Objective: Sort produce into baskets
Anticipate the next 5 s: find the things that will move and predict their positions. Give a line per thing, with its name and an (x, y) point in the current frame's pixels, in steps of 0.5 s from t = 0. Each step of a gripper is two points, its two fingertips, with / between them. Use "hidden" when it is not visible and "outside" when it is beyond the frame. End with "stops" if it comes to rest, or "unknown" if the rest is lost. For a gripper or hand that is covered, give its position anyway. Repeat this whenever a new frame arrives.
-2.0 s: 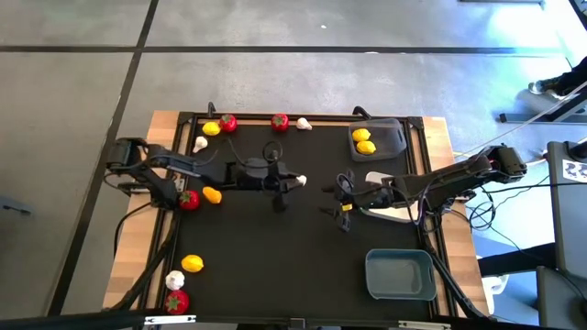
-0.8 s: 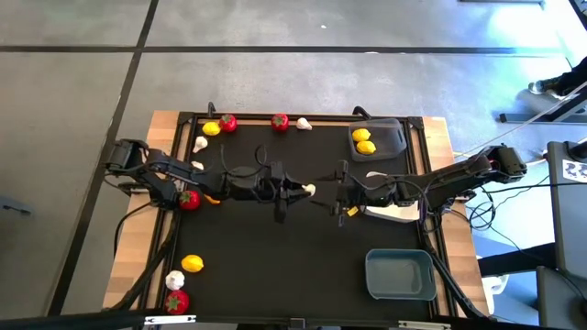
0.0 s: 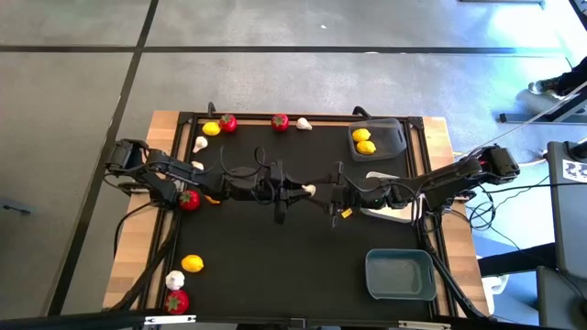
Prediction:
white garlic bulb: (309, 190) (309, 189) (331, 186) (355, 187) (377, 191) (379, 192) (379, 193) hidden hidden hidden hidden
left gripper: (309, 186)/(308, 194) (309, 184)/(309, 195) (299, 180)/(301, 193) (295, 179)/(297, 192) (295, 179)/(297, 192) (295, 179)/(297, 192) (295, 179)/(297, 192) (295, 179)/(297, 192) (295, 179)/(297, 192) (290, 181)/(292, 195) (264, 189)/(266, 203)
right gripper: (306, 182)/(305, 198) (306, 184)/(306, 194) (331, 181)/(331, 191) (356, 182)/(355, 192) (377, 186)/(375, 196) (379, 188)/(377, 198) (379, 188)/(377, 199) (378, 185)/(375, 201) (373, 183)/(370, 201) (360, 181)/(356, 198) (343, 185)/(339, 199)

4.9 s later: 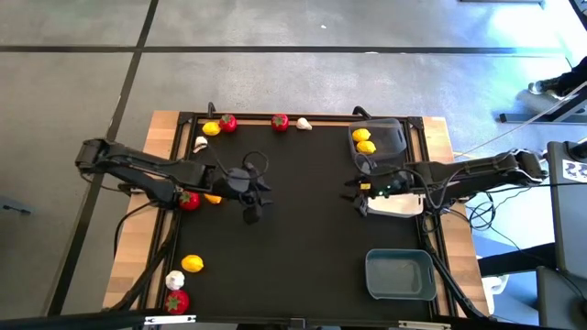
orange-yellow lemon: (212, 194) (212, 194) (212, 194) (212, 194) (212, 194) (212, 194) (210, 194) (221, 194) (243, 195) (262, 195) (290, 192)
left gripper: (271, 189)/(273, 203) (235, 190)/(237, 204) (224, 187)/(226, 204) (219, 186)/(220, 204) (213, 187)/(215, 204) (209, 187)/(210, 204) (207, 187)/(207, 202) (221, 188)/(220, 201) (244, 188)/(242, 201) (264, 189)/(261, 203) (291, 185)/(288, 200)
right gripper: (344, 183)/(340, 197) (338, 191)/(335, 204) (338, 192)/(334, 205) (338, 192)/(334, 205) (338, 192)/(334, 205) (338, 192)/(334, 205) (338, 192)/(334, 205) (337, 192)/(334, 205) (337, 192)/(333, 205) (328, 189)/(325, 206) (309, 185)/(307, 206)

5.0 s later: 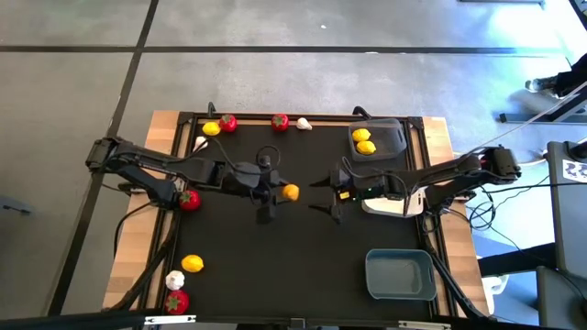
orange-yellow lemon: (290, 192) (305, 192) (306, 192) (330, 170) (353, 148) (362, 135) (361, 134) (360, 136) stops
left gripper: (291, 185)/(288, 200) (305, 184)/(303, 200) (305, 183)/(304, 201) (303, 188)/(304, 206) (301, 193)/(305, 211) (302, 193)/(306, 210) (301, 192)/(306, 210) (301, 192)/(306, 209) (301, 191)/(306, 208) (301, 190)/(306, 208) (292, 183)/(298, 201)
right gripper: (309, 185)/(307, 206) (303, 184)/(301, 204) (303, 184)/(302, 202) (328, 163)/(326, 178) (354, 141)/(349, 155) (362, 128)/(358, 142) (363, 128)/(358, 142) (362, 129)/(358, 144) (362, 130)/(356, 147) (357, 134)/(351, 153) (346, 147)/(343, 165)

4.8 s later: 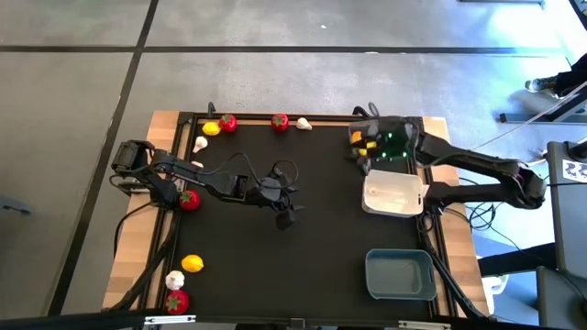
left gripper: (301, 190)/(305, 208) (280, 173)/(286, 190) (259, 157)/(266, 172) (240, 142)/(250, 156) (226, 131)/(240, 143) (213, 126)/(228, 137) (206, 125)/(221, 135) (204, 125)/(218, 135) (204, 126)/(216, 135) (207, 128)/(219, 137) (223, 131)/(232, 141)
right gripper: (349, 140)/(346, 159) (341, 158)/(338, 176) (333, 175)/(331, 192) (327, 185)/(327, 203) stops

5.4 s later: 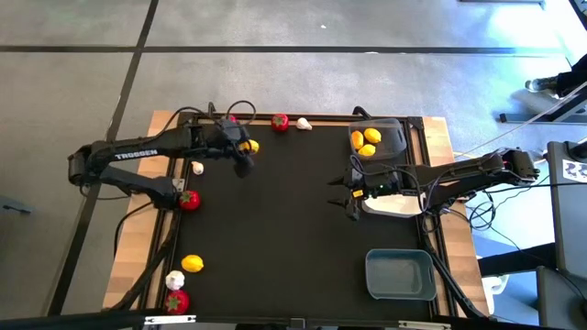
yellow lemon: (249, 147) (274, 159) (296, 176) (307, 183) (308, 182) (308, 182) (316, 173) (344, 147) (365, 138) (373, 138) hidden
left gripper: (248, 140)/(251, 153) (274, 151)/(273, 166) (295, 169)/(296, 183) (307, 176)/(307, 190) (307, 174)/(307, 189) (305, 171)/(306, 192) (290, 179)/(293, 197) (293, 188)/(295, 204) stops
right gripper: (327, 183)/(327, 201) (322, 177)/(321, 195) (314, 174)/(313, 193) (307, 175)/(305, 193) (307, 175)/(305, 190) (307, 175)/(305, 190) (317, 167)/(315, 181) (345, 140)/(341, 153) (366, 131)/(361, 144) (376, 132)/(371, 145) (381, 138)/(376, 150)

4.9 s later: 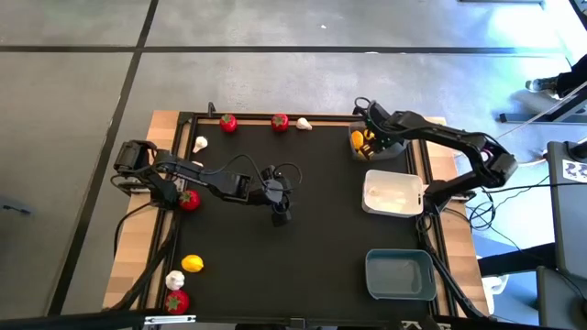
left gripper: (293, 188)/(295, 204) (293, 188)/(295, 204) (293, 188)/(295, 204) (293, 188)/(295, 204) (293, 188)/(295, 204) (293, 188)/(297, 204) (293, 188)/(297, 203) (294, 188)/(298, 203) (286, 185)/(289, 200) (278, 183)/(282, 197) (278, 182)/(282, 197)
right gripper: (381, 137)/(375, 149) (383, 141)/(378, 154) (385, 139)/(376, 157) (379, 136)/(371, 154) (367, 132)/(359, 151) (345, 130)/(338, 147) (327, 133)/(320, 148) (313, 129)/(308, 144) (306, 124)/(302, 137) (304, 119)/(298, 130) (305, 118)/(297, 129)

